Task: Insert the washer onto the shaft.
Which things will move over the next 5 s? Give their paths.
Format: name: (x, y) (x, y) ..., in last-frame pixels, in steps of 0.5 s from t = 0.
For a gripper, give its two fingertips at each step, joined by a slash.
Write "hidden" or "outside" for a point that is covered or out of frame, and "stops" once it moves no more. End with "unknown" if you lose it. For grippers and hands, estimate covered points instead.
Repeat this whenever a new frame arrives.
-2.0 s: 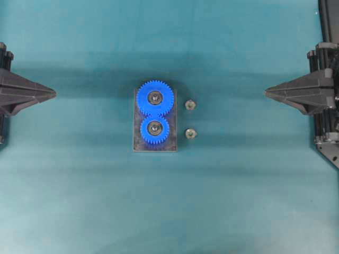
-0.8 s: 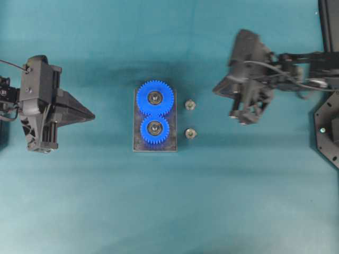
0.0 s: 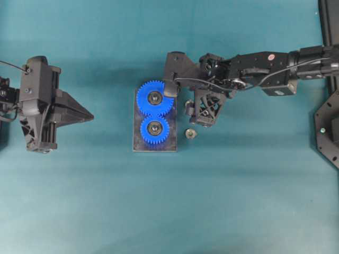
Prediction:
metal washer: (190, 105) (190, 105) (190, 105) (188, 105) (175, 102) (162, 99) (156, 98) stops
robot's right gripper: (186, 114)/(191, 89) (188, 117)/(193, 93) (188, 115)/(191, 99) (189, 114)/(191, 104) (183, 107)/(184, 96) (157, 103)/(158, 92) (153, 103)/(153, 92) (155, 101)/(155, 91) (155, 101)/(155, 90) (156, 105)/(157, 80) (186, 123)/(189, 96)

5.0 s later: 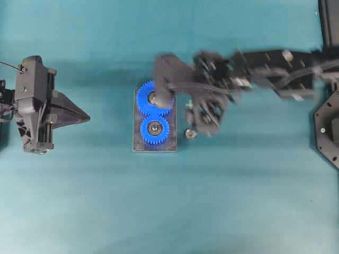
metal washer: (191, 133) (191, 133) (191, 133) (190, 132) (187, 132) (173, 131) (160, 129) (158, 129) (155, 129) stops
robot's right gripper: (186, 122)/(188, 96) (187, 145)/(191, 121) (189, 147)/(193, 124) (190, 141)/(192, 129) (193, 141)/(195, 131) (167, 137)/(168, 125) (156, 131)/(156, 119) (153, 131)/(154, 119) (152, 133)/(153, 122) (154, 135)/(154, 123) (155, 140)/(156, 117)

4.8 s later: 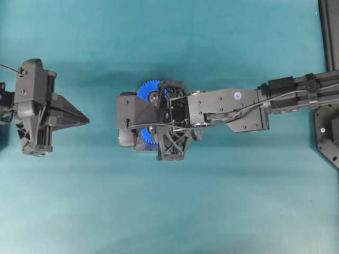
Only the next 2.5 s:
robot's left gripper: (95, 120)/(95, 121) (95, 120)/(95, 121) (86, 120)/(86, 121) (76, 115)/(76, 116) (74, 113)/(74, 115) (72, 115)/(72, 116)
robot's right gripper: (155, 135)/(155, 123) (153, 141)/(154, 113) (166, 134)/(168, 104) (198, 122)/(198, 108) (232, 116)/(232, 115) (257, 113)/(257, 112)

